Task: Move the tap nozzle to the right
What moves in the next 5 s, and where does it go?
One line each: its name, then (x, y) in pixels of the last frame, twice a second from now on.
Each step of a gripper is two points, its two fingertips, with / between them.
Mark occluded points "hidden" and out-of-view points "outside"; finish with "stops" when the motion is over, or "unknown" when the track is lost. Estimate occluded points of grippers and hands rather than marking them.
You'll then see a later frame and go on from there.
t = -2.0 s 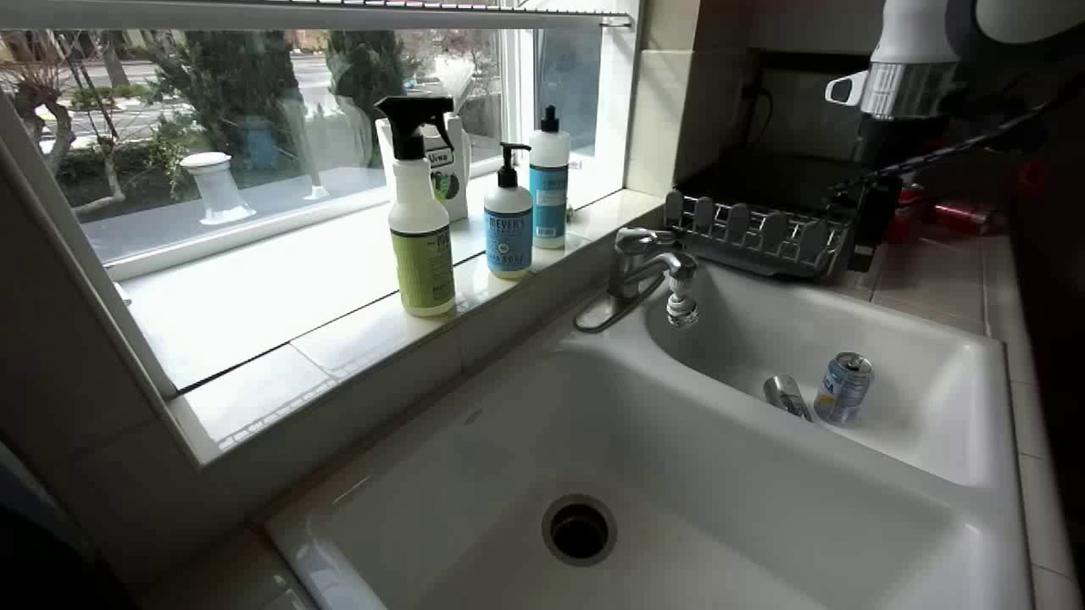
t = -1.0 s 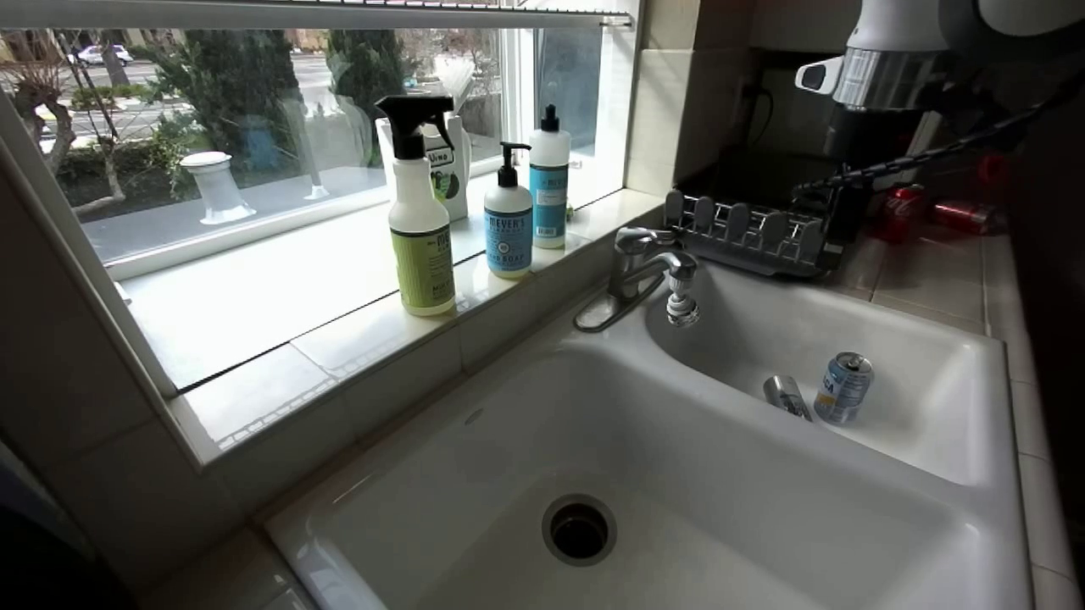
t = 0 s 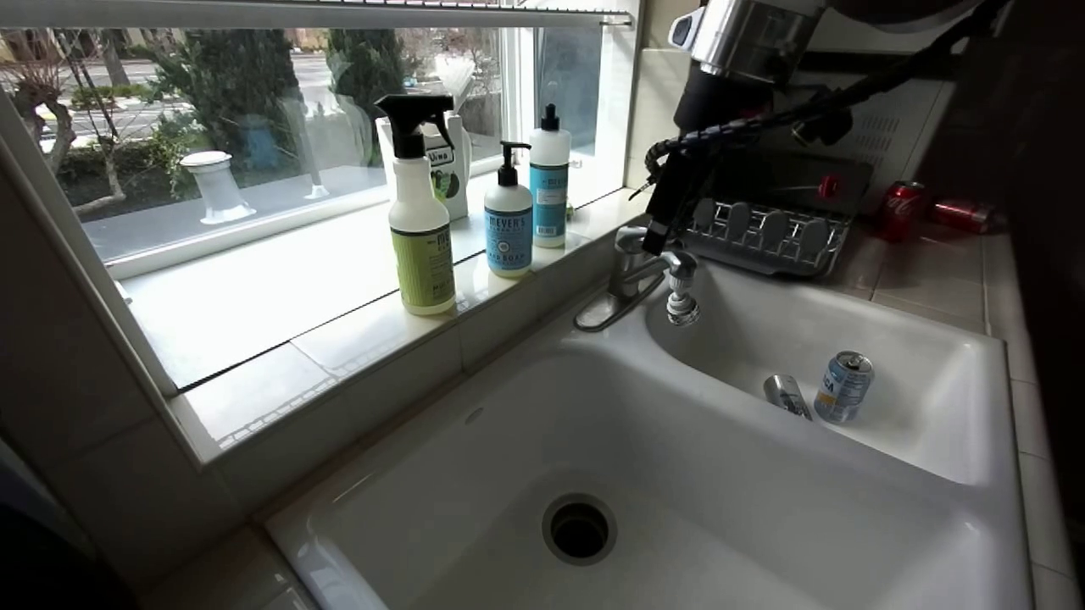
chrome tap spout with white nozzle: (668, 283) (668, 283) (669, 283) (671, 283) (677, 281) (692, 277) (709, 271) (720, 265) stops
black robot gripper: (649, 252)/(668, 230) (637, 263)/(669, 240) (660, 273)/(692, 248) (663, 270)/(695, 246) (672, 272)/(702, 247) (697, 274)/(721, 247) (726, 271)/(746, 246) (746, 271)/(760, 244) (751, 258)/(758, 235) (751, 245)/(749, 225) (727, 240)/(721, 221)

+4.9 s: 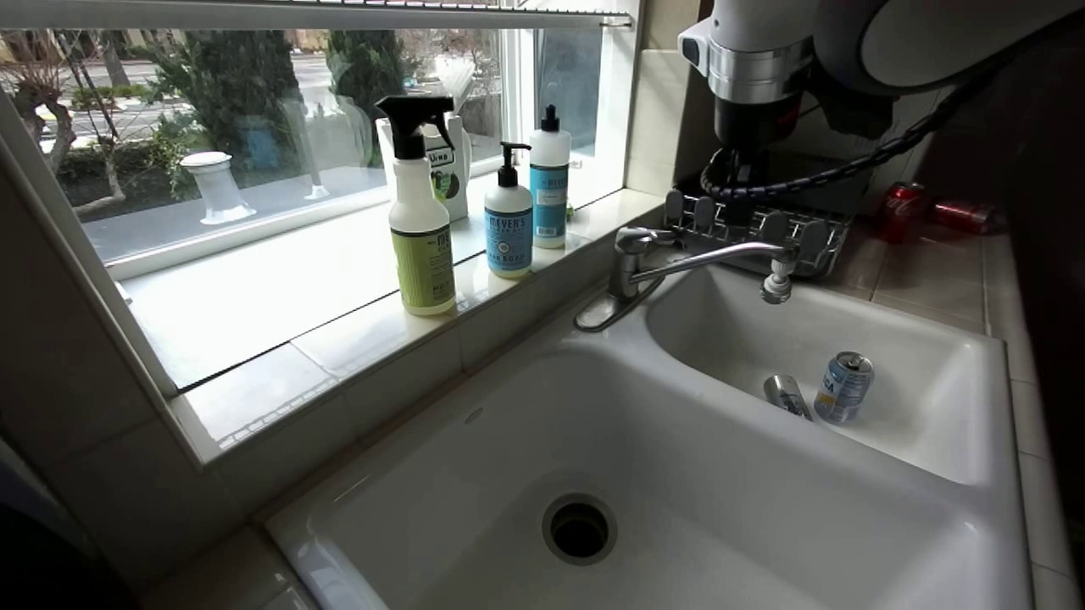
black robot gripper: (737, 237)/(731, 219) (699, 247)/(694, 227) (675, 249)/(671, 229) (665, 249)/(663, 229) (666, 252)/(663, 232) (666, 247)/(663, 228) (664, 239)/(663, 221) (661, 230)/(663, 213) (664, 227)/(667, 209) (667, 224)/(670, 205) (674, 219)/(679, 199)

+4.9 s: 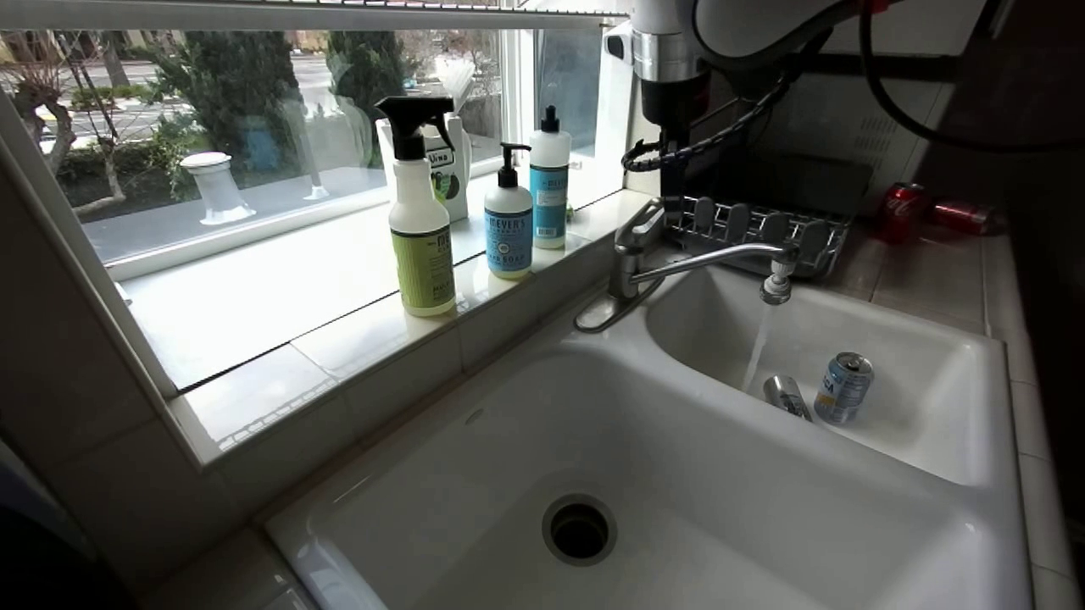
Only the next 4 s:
black robot gripper: (671, 220)/(676, 200) (690, 214)/(695, 193) (722, 219)/(724, 197) (754, 234)/(754, 210) (785, 249)/(784, 223) (818, 263)/(816, 236) (854, 273)/(848, 244) (870, 274)/(864, 245) (871, 273)/(865, 244)

